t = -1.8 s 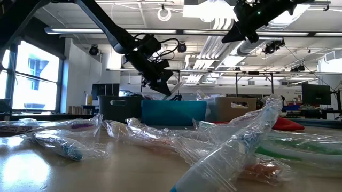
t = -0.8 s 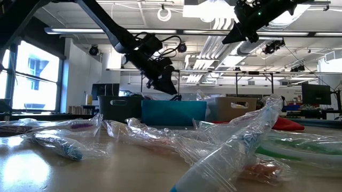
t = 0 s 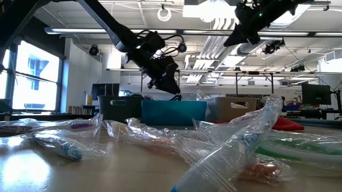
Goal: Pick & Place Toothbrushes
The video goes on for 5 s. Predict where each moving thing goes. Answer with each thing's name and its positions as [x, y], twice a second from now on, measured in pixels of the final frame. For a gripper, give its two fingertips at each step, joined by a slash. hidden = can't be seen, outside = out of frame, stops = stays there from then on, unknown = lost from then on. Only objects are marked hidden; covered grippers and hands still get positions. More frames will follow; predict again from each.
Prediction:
robot's left gripper: [176, 93]/[179, 92] [187, 83]/[188, 83] [189, 62]/[190, 62] [185, 47]/[185, 46] [190, 41]/[190, 41] [196, 27]/[196, 27] [196, 13]/[196, 13] [174, 23]/[174, 23] [153, 28]/[153, 28] [150, 43]/[149, 42] [151, 54]/[148, 53]
robot's right gripper: [224, 46]/[224, 46] [226, 48]/[226, 48] [231, 54]/[231, 54] [231, 54]/[231, 54] [228, 50]/[228, 50] [225, 44]/[225, 44] [225, 41]/[225, 41] [220, 47]/[220, 47] [214, 45]/[214, 45] [210, 36]/[210, 37] [210, 37]/[210, 37]

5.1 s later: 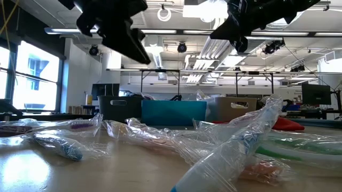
wrapped orange and white toothbrush: [151, 132] [151, 132] [151, 132] [156, 126] [159, 126] [166, 127] [172, 127] [174, 126] [177, 112] [186, 82] [204, 41]
robot's left gripper: [149, 63]/[145, 62] [139, 101]/[132, 101] [141, 115]/[133, 117] [138, 123]/[130, 125] [135, 133]/[127, 135] [127, 136]/[119, 139] [121, 138]/[121, 138] [121, 138]/[121, 138] [141, 121]/[140, 121] [168, 84]/[168, 84] [188, 57]/[188, 57]
robot's right gripper: [210, 36]/[210, 37] [211, 41]/[211, 41] [209, 44]/[209, 44] [204, 58]/[204, 58] [204, 56]/[204, 56] [203, 57]/[203, 57] [203, 57]/[203, 58] [204, 56]/[204, 56] [211, 27]/[211, 27] outside outside

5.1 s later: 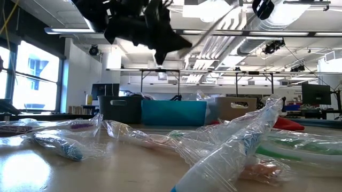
wrapped orange and white toothbrush: [208, 33] [203, 12] [201, 10] [201, 10] stops
robot's left gripper: [192, 46]/[192, 46] [197, 18]/[197, 18] [197, 14]/[197, 14] [197, 14]/[197, 14] [197, 16]/[197, 16] [197, 20]/[197, 20] [197, 20]/[197, 20] [197, 20]/[197, 20] [197, 21]/[197, 21] [197, 22]/[197, 22] [197, 26]/[198, 19]
robot's right gripper: outside outside outside [211, 5]/[210, 16] [202, 1]/[200, 19] outside/[199, 3] outside outside outside outside outside

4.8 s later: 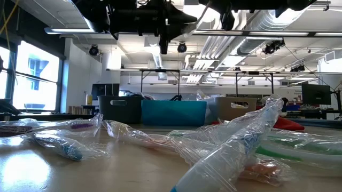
wrapped orange and white toothbrush: [203, 14] [202, 9] [206, 17] [212, 28] [219, 44] [225, 71] [222, 89] [217, 96] [212, 97] stops
robot's left gripper: [197, 26]/[197, 20] [197, 27]/[198, 19] [197, 21]/[197, 14] [192, 31]/[193, 24] [184, 38]/[185, 32] [184, 40]/[185, 34] [184, 43]/[185, 37] [184, 45]/[185, 38] [184, 45]/[185, 39] [184, 45]/[185, 39] [187, 42]/[188, 35]
robot's right gripper: outside outside [200, 5]/[200, 7] [203, 18]/[203, 20] [213, 40]/[213, 42] [216, 67]/[217, 68] [211, 87]/[212, 88] [212, 89]/[218, 92] [209, 80]/[216, 85] [206, 50]/[209, 55] [201, 45]/[204, 51]

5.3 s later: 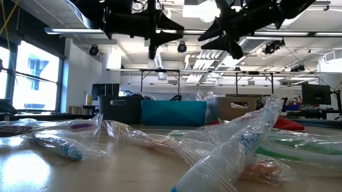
robot's left gripper: [183, 36]/[184, 29] [150, 30]/[151, 22] [109, 33]/[111, 23] [96, 26]/[97, 15] [76, 27]/[76, 14] [22, 41]/[23, 28] outside outside outside outside outside
robot's right gripper: [198, 40]/[201, 47] [196, 32]/[198, 40] [198, 36]/[200, 43] [200, 42]/[202, 49] [200, 42]/[202, 49] [203, 50]/[206, 56] [205, 54]/[208, 59] stops

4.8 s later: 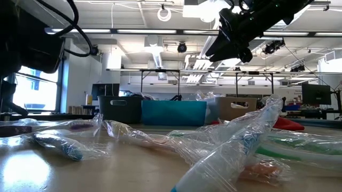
wrapped purple and white toothbrush: [37, 128] [37, 130] [38, 130] [33, 120] [37, 86] [50, 56] [81, 44] [109, 43] [127, 42] [145, 40] [155, 46]
robot's left gripper: outside outside outside outside [9, 93]/[9, 92] [65, 52]/[65, 52] [99, 45]/[100, 44] [127, 48]/[127, 47] [144, 46]/[144, 45] [153, 43]/[153, 43] [155, 48]/[155, 48]
robot's right gripper: [206, 56]/[209, 61] [207, 57]/[210, 61] [207, 57]/[211, 61] [207, 57]/[210, 61] [207, 57]/[210, 61] [202, 49]/[206, 54] [202, 49]/[205, 54] [202, 49]/[205, 54] [202, 49]/[205, 54] [199, 40]/[202, 44] [196, 33]/[198, 37]

